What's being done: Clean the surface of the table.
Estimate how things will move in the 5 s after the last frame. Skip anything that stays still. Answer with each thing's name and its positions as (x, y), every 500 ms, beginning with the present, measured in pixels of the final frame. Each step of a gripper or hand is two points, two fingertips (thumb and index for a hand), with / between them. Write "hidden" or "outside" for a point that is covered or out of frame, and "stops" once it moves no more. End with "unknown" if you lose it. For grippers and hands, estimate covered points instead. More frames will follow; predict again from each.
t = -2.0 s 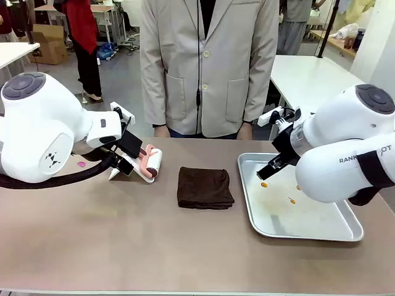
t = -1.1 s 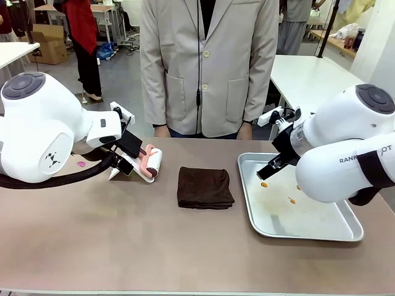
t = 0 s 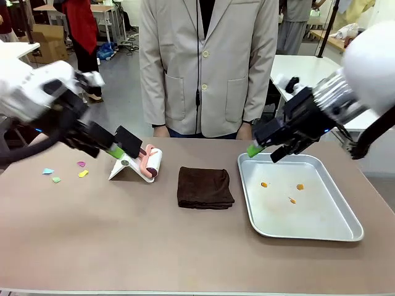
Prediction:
robot's left gripper: (120, 156)/(99, 155) (11, 111)/(10, 132) outside outside outside outside (21, 108)/(18, 131) (42, 117)/(33, 134) (44, 117)/(35, 135) (76, 100)/(67, 118) (114, 111)/(101, 126)
robot's right gripper: (272, 159)/(251, 152) (329, 138)/(325, 110) outside (385, 175)/(390, 145) (387, 175)/(393, 144) (372, 166)/(369, 139) (291, 158)/(272, 141) (248, 174)/(224, 164) (248, 173)/(224, 161) (232, 174)/(209, 162) (220, 177)/(196, 166)

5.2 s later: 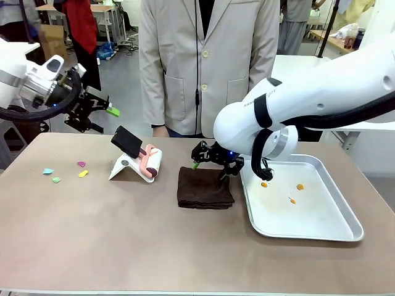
pink lint roller with black handle: (139, 154) (139, 154) (139, 154) (139, 154) (139, 154) (139, 151) (139, 148) (137, 140) (114, 119) (55, 116) (6, 133)
brown cloth: (204, 188) (204, 188) (204, 188) (204, 188) (204, 188) (202, 188) (199, 188) (196, 181) (206, 157) (249, 155) (308, 164)
robot's left gripper: (119, 117)/(105, 132) (127, 128)/(112, 144) (130, 132)/(114, 147) (130, 134)/(115, 149) (130, 138)/(119, 149) (128, 143)/(124, 146) (128, 142)/(124, 146) (125, 130)/(122, 134) (103, 111)/(101, 116) (30, 103)/(31, 110) outside
robot's right gripper: (219, 178)/(195, 168) (232, 185)/(206, 179) (232, 188)/(206, 182) (232, 188)/(206, 182) (227, 189)/(209, 185) (220, 188)/(214, 187) (218, 188)/(215, 187) (201, 176)/(199, 175) (203, 134)/(203, 131) (250, 146)/(251, 143) (319, 141)/(320, 138)

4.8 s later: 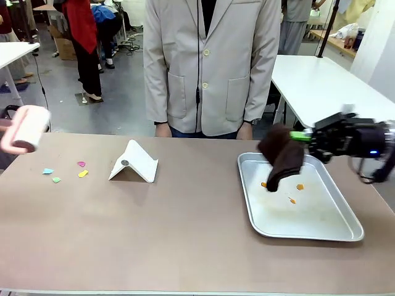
pink lint roller with black handle: (9, 127) (2, 143) (2, 150) (2, 151) (2, 151) (2, 151) (4, 150) (6, 149) (9, 148) (11, 160) (14, 175)
brown cloth: (282, 155) (348, 176) (374, 180) stops
hand on the left: (170, 140)/(165, 147) (170, 139)/(165, 146) (168, 139)/(163, 146) (158, 136)/(151, 143) (138, 126)/(125, 132) (118, 116)/(100, 121) (111, 112)/(90, 118) (111, 113)/(90, 120) (111, 113)/(91, 123) stops
robot's right gripper: (289, 141)/(290, 138) (362, 161)/(363, 158) (391, 163)/(393, 160) stops

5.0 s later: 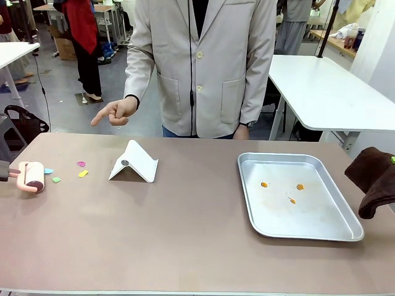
pink lint roller with black handle: (14, 175) (18, 174) (34, 171) (54, 167) (71, 164) (70, 159) (50, 144) (22, 133) (7, 144) (2, 149) (2, 149)
blue paper scrap: (48, 171) (48, 171) hidden (67, 157) hidden hidden hidden hidden hidden hidden hidden
green paper scrap: (56, 179) (56, 179) hidden hidden hidden hidden hidden (47, 133) (18, 145) (7, 149) (7, 149)
yellow paper scrap: (83, 174) (83, 174) (83, 174) (85, 172) (90, 166) (88, 161) (82, 157) hidden hidden hidden hidden
hand on the left: (111, 114)/(92, 125) (112, 115)/(93, 125) (128, 118)/(116, 128) (150, 128)/(146, 137) (149, 143)/(145, 151) (149, 148)/(144, 156) (151, 145)/(146, 152) (159, 141)/(154, 148) (169, 142)/(164, 149) stops
hand on the right: (235, 142)/(239, 149) (234, 142)/(238, 149) (230, 142)/(234, 149) (227, 142)/(231, 148) (229, 141)/(233, 148) (231, 142)/(235, 148) (232, 140)/(236, 147) (234, 140)/(239, 147) (242, 141)/(246, 148) stops
robot's left gripper: outside outside (9, 171)/(7, 177) (36, 167)/(34, 172) (55, 165)/(53, 170) (55, 162)/(53, 168) (23, 140)/(23, 146) outside outside outside outside

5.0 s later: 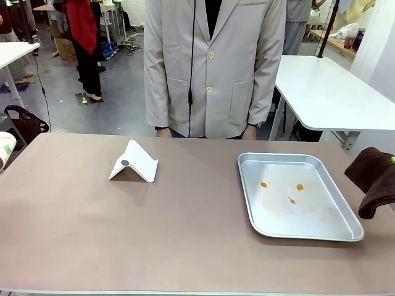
brown cloth: (374, 179) (374, 179) (369, 179) (340, 176) (320, 179) (313, 188) (302, 190) (286, 192) (274, 194) (270, 195) (276, 194)
robot's right gripper: (390, 165)/(392, 162) (390, 165)/(392, 162) (384, 166)/(385, 162) (338, 164)/(337, 162) (324, 173)/(322, 172) (309, 187)/(308, 185) (296, 190)/(295, 188) (279, 193)/(278, 192) (269, 196)/(267, 195) (265, 196)/(263, 196) (273, 195)/(271, 194)

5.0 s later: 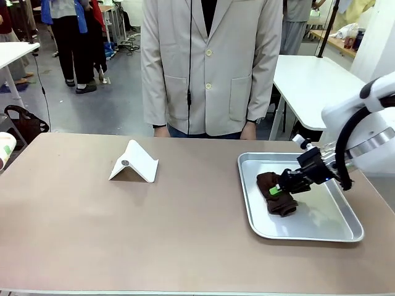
pink lint roller with black handle: (2, 149) (2, 149) (2, 149) (2, 149) (2, 149) (2, 149) (2, 149) (2, 149) (2, 150) (15, 148) (27, 146)
brown cloth: (276, 194) (297, 189) (304, 186) (326, 168) (343, 169) (361, 170) (378, 171) stops
green paper scrap: (7, 149) (7, 149) (7, 149) (7, 149) (7, 149) (7, 149) (7, 149) (7, 149) (8, 150) (35, 150) (62, 149)
hand on the left: (168, 141)/(163, 148) (168, 141)/(163, 147) (167, 139)/(162, 146) (167, 138)/(162, 144) (168, 136)/(163, 143) (169, 135)/(165, 141) (170, 134)/(166, 140) (167, 133)/(162, 139) (168, 134)/(164, 140) (168, 136)/(164, 143) (169, 139)/(164, 146)
hand on the right: (241, 139)/(246, 146) (244, 137)/(248, 144) (248, 131)/(250, 139) (246, 134)/(249, 141) (246, 134)/(250, 142) (247, 135)/(250, 142) (247, 136)/(250, 142) (244, 136)/(248, 143) stops
robot's right gripper: (273, 195)/(271, 194) (301, 184)/(299, 182) (308, 179)/(307, 177) (334, 154)/(335, 152) (390, 149)/(392, 146) outside stops

